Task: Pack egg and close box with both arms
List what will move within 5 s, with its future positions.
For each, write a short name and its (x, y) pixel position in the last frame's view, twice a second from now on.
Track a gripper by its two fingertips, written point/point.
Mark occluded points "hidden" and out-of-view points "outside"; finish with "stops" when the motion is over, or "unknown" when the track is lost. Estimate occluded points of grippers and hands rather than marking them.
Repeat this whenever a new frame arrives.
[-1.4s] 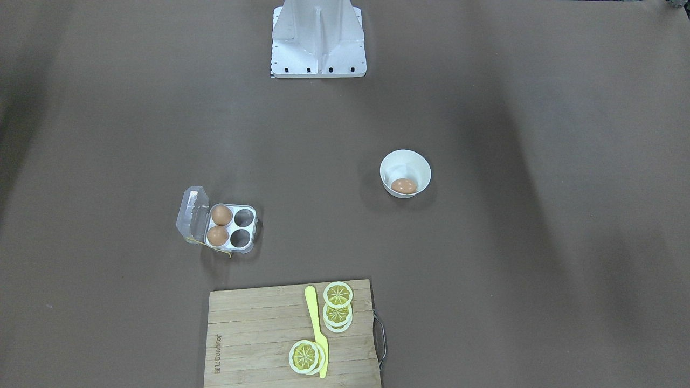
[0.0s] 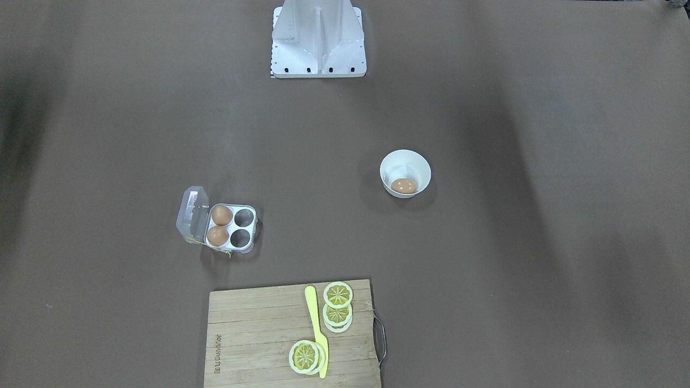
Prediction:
robot's left gripper: outside outside outside outside (683, 164)/(642, 158) (591, 177)/(550, 167) (517, 176)/(477, 162) (473, 170)/(435, 153) (444, 187)/(408, 166) (436, 197)/(403, 177) (430, 194)/(397, 174)

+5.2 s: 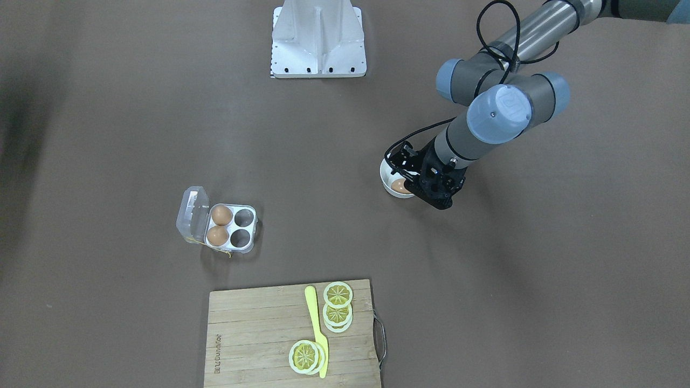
robot's left gripper: (427, 193)/(395, 172) (427, 192)/(396, 171) (419, 188)/(392, 169) (416, 188)/(391, 171) stops

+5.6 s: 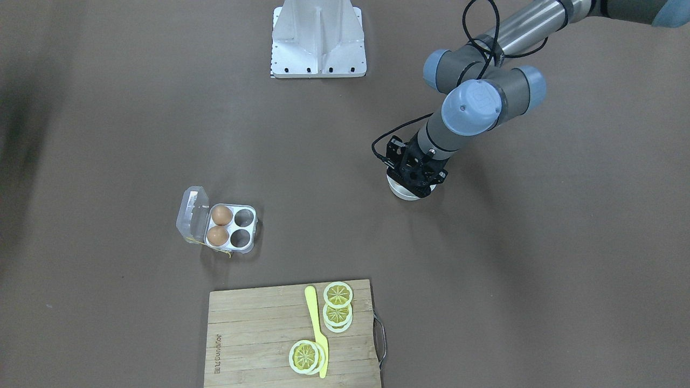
brown egg: hidden (401, 169) hidden hidden hidden hidden hidden (245, 197) (244, 199) stops
robot's left gripper: (409, 180)/(393, 169) (407, 172)/(391, 161) (383, 169)/(366, 157) (347, 175)/(329, 163) (316, 191)/(298, 177) (293, 191)/(277, 176) (274, 193)/(258, 179) (258, 200)/(240, 187) (260, 212)/(241, 200) (256, 212)/(238, 201) (253, 208)/(235, 198)

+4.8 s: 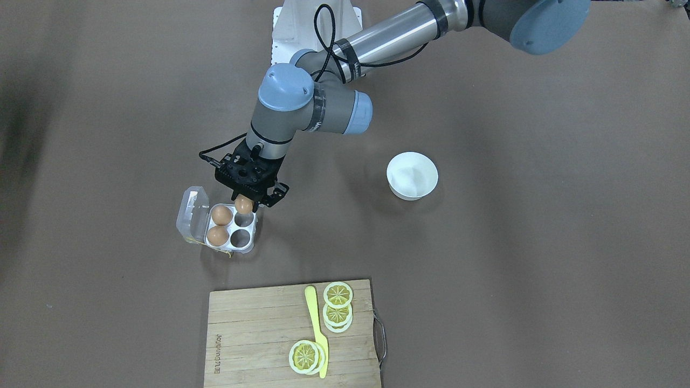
brown egg: (244, 203) (238, 203) (233, 204) (238, 211) (244, 217) stops
robot's left gripper: (254, 209)/(235, 199) (249, 208)/(231, 198) (243, 210)/(225, 200) (246, 218)/(227, 208) (254, 225)/(235, 215) (255, 224)/(237, 215) (253, 221)/(234, 212) (254, 221)/(232, 210) (258, 219)/(226, 205) (269, 205)/(229, 190) (309, 203)/(267, 187)

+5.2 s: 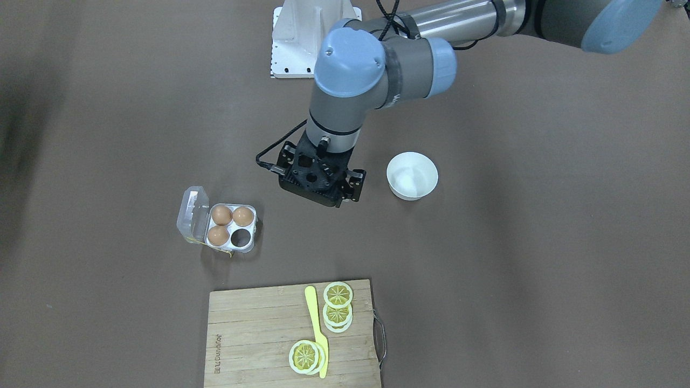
robot's left gripper: (335, 203)/(293, 187) (424, 202)/(381, 183) (526, 199)/(479, 179) (622, 200)/(572, 181) (676, 190)/(625, 176) outside/(651, 170) outside/(678, 167) outside outside outside outside
robot's right gripper: outside outside outside outside outside (50, 205)/(50, 205) (81, 216)/(81, 216) (90, 226)/(90, 226) (111, 233)/(111, 233) (141, 224)/(141, 224) (160, 219)/(160, 219)

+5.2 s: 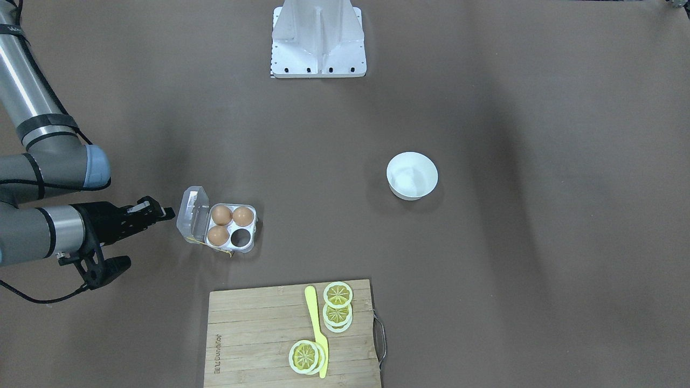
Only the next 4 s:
robot's right gripper: (168, 216)/(168, 216) (178, 214)/(178, 214) (189, 215)/(189, 215) (201, 222)/(201, 222) (206, 225)/(206, 225) (183, 236)/(183, 236) (94, 264)/(94, 264) outside outside

